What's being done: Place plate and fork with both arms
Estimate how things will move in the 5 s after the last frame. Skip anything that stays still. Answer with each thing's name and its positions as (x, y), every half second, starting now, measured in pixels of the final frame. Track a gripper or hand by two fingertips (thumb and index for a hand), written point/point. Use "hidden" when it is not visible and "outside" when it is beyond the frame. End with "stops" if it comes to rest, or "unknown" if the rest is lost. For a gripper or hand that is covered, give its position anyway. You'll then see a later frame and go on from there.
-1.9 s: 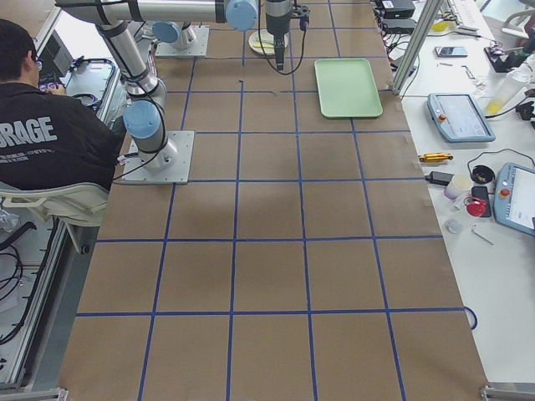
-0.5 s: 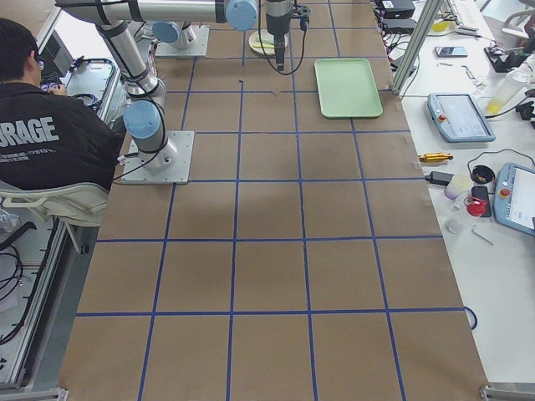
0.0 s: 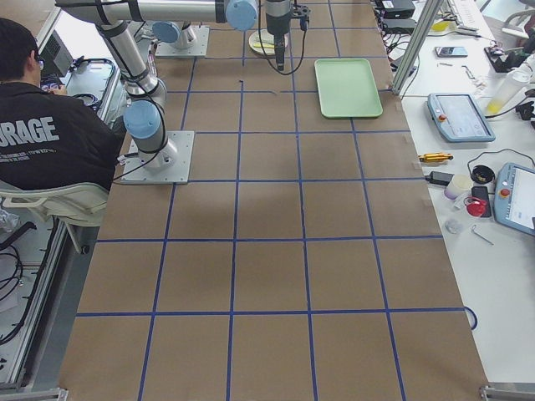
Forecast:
cream round plate: (268, 43) (268, 43) (268, 43) (268, 43) (268, 43) (269, 42) (271, 42) (273, 42) (294, 43) (316, 45) (334, 60)
yellow plastic fork: (267, 46) (267, 46) (267, 46) (267, 46) (267, 46) (268, 46) (270, 46) (272, 46) (293, 48) (315, 50) (333, 65)
pale green spoon: (266, 41) (266, 41) (266, 41) (266, 41) (266, 41) (267, 41) (269, 41) (271, 41) (292, 43) (314, 45) (331, 60)
robot's left gripper: outside/(284, 2) outside/(283, 2) outside/(281, 5) (271, 3)/(272, 12) (267, 22)/(268, 30) (268, 27)/(269, 34) (270, 29)/(270, 31) (272, 28)/(272, 29) (286, 25)/(286, 25) (309, 29)/(309, 30) (335, 44)/(336, 44)

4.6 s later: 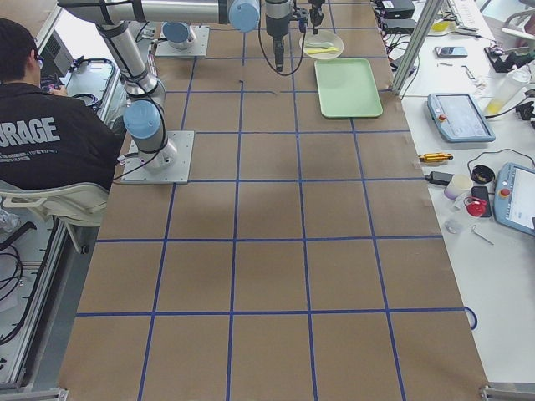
cream round plate: (322, 45) (338, 65) (352, 83) stops
yellow plastic fork: (321, 50) (337, 70) (351, 88) stops
pale green spoon: (319, 45) (335, 64) (349, 82) stops
robot's left gripper: (315, 33)/(316, 33) (340, 50)/(340, 50) (344, 70)/(344, 70) (343, 67)/(346, 69) (327, 39)/(332, 47) (298, 11)/(302, 21) outside/(277, 8) stops
robot's right gripper: (278, 56)/(279, 71) (278, 56)/(279, 71) (278, 55)/(279, 71) (278, 56)/(279, 71) (278, 56)/(279, 71) (278, 56)/(279, 71) (279, 55)/(280, 71) (287, 55)/(288, 71) (325, 59)/(328, 74) (344, 68)/(347, 82) (347, 83)/(348, 93)

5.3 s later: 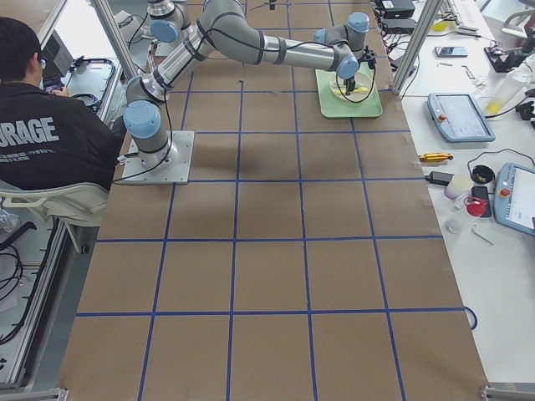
yellow plastic fork: (351, 91) (351, 91) (351, 91) (352, 89) (354, 86) (353, 91) (351, 100) (350, 105) stops
person's hand: (53, 90)/(65, 87) (53, 90)/(66, 87) (53, 90)/(67, 88) (55, 88)/(68, 86) (57, 85)/(70, 82) (57, 83)/(69, 80) (56, 83)/(68, 79) (58, 80)/(68, 75) (60, 77)/(69, 71) (58, 68)/(67, 60) (50, 60)/(61, 53)
robot's right gripper: (345, 85)/(347, 95) (343, 86)/(344, 95) (342, 89)/(343, 97) (342, 91)/(343, 95) (344, 87)/(345, 91) (348, 91)/(348, 94) (342, 101)/(342, 105) (341, 106)/(342, 110) (342, 94)/(343, 108) (331, 68)/(333, 84) (296, 55)/(297, 71)

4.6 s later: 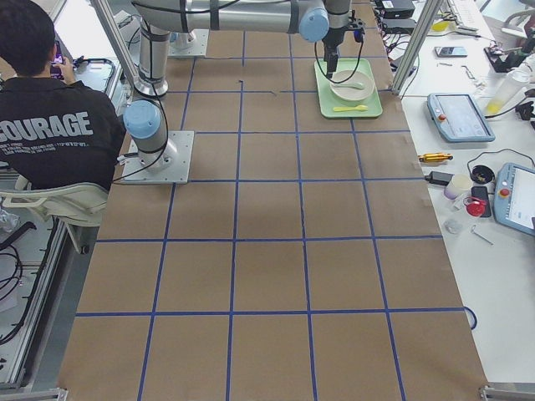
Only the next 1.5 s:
person's hand: (57, 65)/(66, 58) (48, 58)/(59, 51) (39, 51)/(51, 45) (34, 48)/(47, 41)
robot's right gripper: (325, 62)/(327, 78) (289, 56)/(290, 72) (279, 55)/(279, 71) (282, 52)/(283, 68)

